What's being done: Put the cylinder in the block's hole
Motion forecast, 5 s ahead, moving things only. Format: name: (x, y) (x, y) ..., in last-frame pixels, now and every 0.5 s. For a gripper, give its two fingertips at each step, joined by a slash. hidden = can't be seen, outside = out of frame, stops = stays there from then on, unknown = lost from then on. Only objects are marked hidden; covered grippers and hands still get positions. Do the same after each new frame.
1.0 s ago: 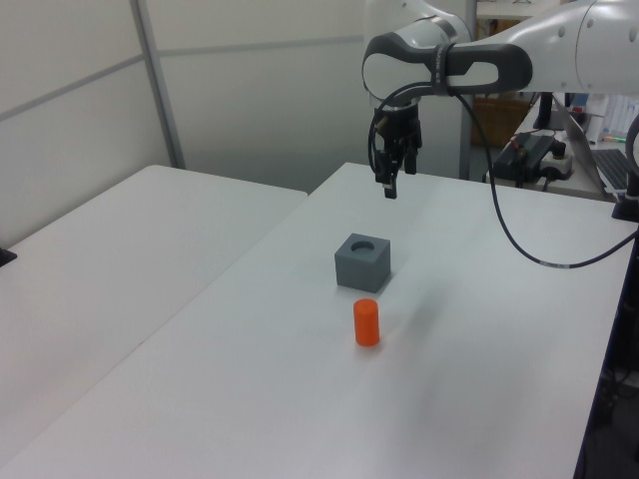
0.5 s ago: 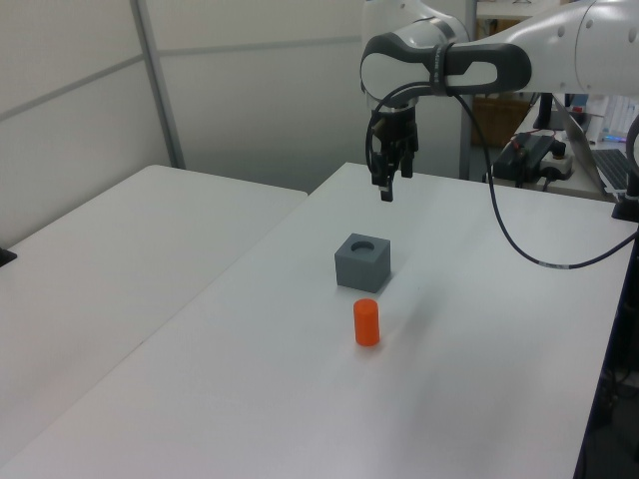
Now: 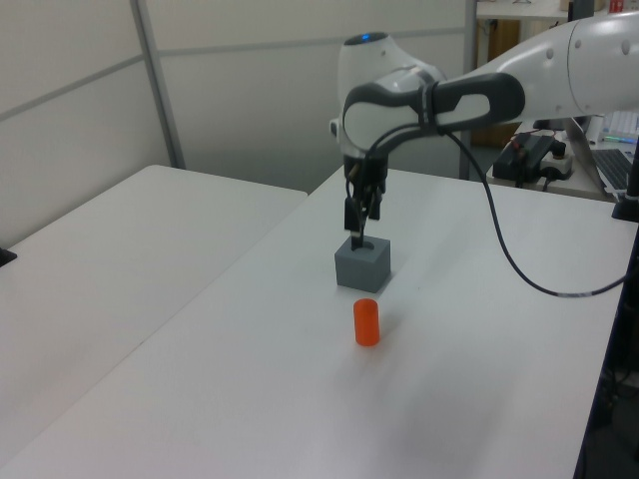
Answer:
orange cylinder: (366, 322) (366, 322) (366, 322) (366, 322) (358, 307) (349, 241) (357, 215) (361, 226) (366, 229) (360, 232) (352, 237)
gripper: (373, 221)/(358, 245) (369, 267)/(357, 294) (376, 289)/(367, 318) (367, 300)/(360, 325) (360, 299)/(356, 315) (357, 220)/(348, 232) (362, 203)/(351, 215) (367, 214)/(357, 226) (373, 217)/(362, 228) (373, 216)/(362, 229) (376, 199)/(356, 220)

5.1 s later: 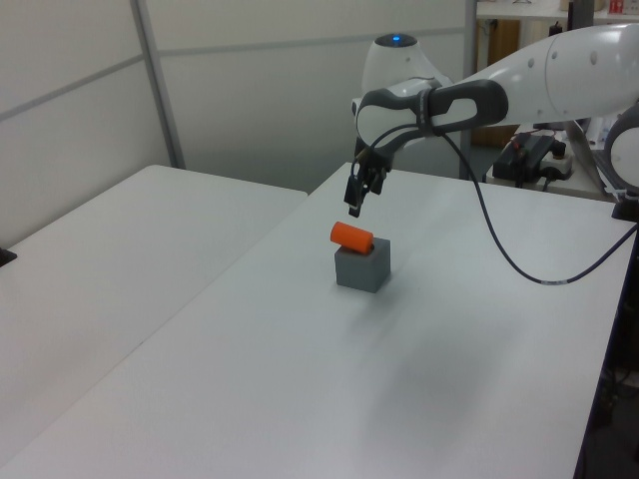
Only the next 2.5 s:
gripper: (375, 195)/(355, 216) (390, 173)/(369, 193) (404, 165)/(385, 185) (407, 166)/(388, 185) (407, 168)/(387, 188) (406, 171)/(387, 190)

